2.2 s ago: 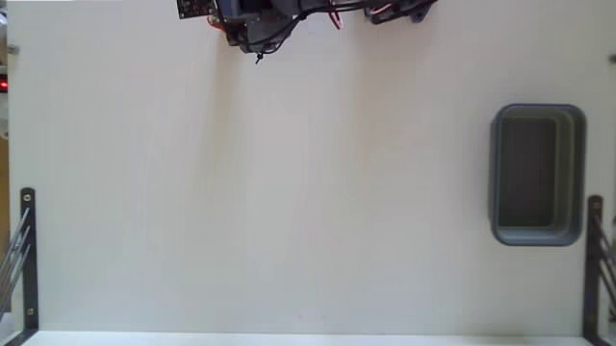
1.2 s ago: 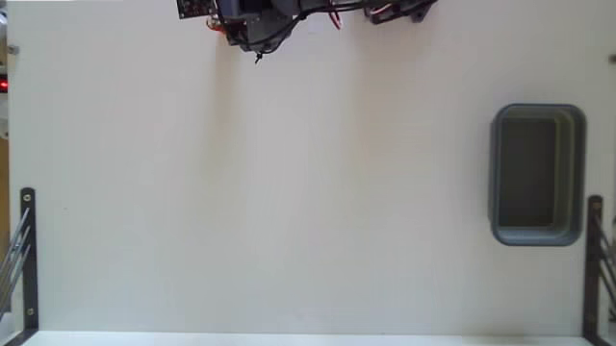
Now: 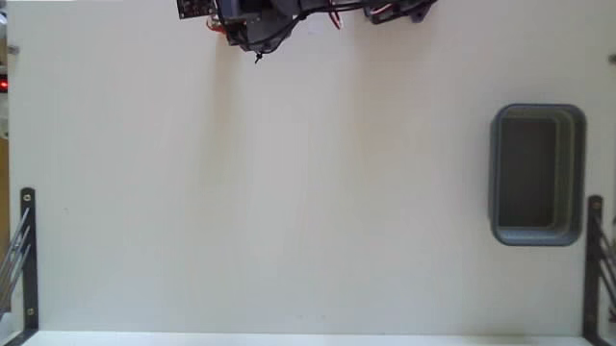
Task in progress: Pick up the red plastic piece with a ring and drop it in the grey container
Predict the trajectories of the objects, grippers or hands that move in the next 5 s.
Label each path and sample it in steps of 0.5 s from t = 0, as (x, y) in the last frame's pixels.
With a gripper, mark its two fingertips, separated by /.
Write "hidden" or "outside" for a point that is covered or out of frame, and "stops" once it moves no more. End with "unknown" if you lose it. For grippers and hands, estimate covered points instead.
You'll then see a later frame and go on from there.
red plastic piece with ring: (231, 26) (231, 26) (231, 26) (223, 20) (215, 15) (204, 10) (194, 7) (240, 63) (300, 134) (360, 205) (453, 222)
gripper: (235, 24)/(235, 24) (235, 24)/(235, 24) (235, 24)/(235, 24) (234, 19)/(234, 19) (225, 12)/(225, 12) (216, 4)/(216, 4) outside (214, 46)/(214, 46) (259, 138)/(259, 138) (358, 212)/(358, 212) (472, 226)/(472, 226)

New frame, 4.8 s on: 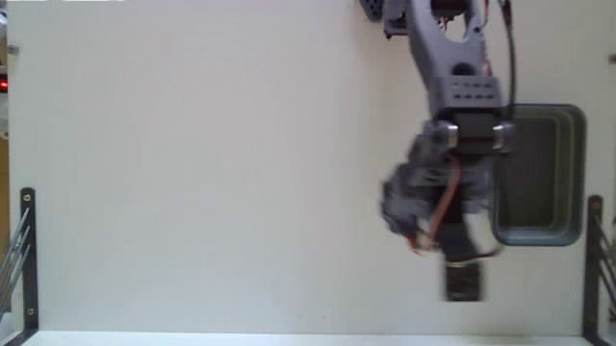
red plastic piece with ring: (416, 229) (509, 213) (547, 201) (552, 199) (542, 199) (529, 199) (519, 199) stops
gripper: (429, 227)/(429, 227) (527, 212)/(527, 212) (572, 192)/(572, 192) (573, 192)/(573, 192) (576, 189)/(519, 115) (576, 189)/(519, 115) (576, 189)/(518, 115) (558, 187)/(506, 111) (524, 186)/(483, 106) (481, 177)/(455, 94) (446, 162)/(435, 80)

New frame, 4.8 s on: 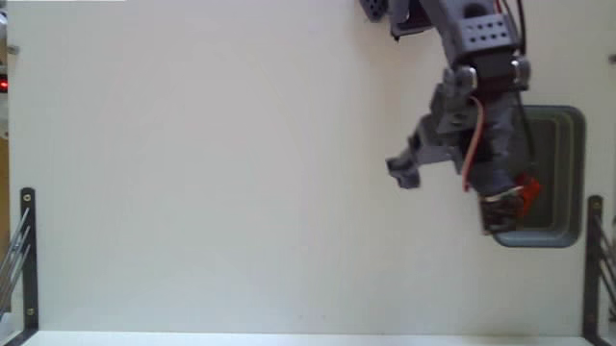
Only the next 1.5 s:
gripper: (459, 168)/(442, 85) (430, 153)/(426, 73) (419, 145)/(420, 66) (419, 144)/(419, 66)

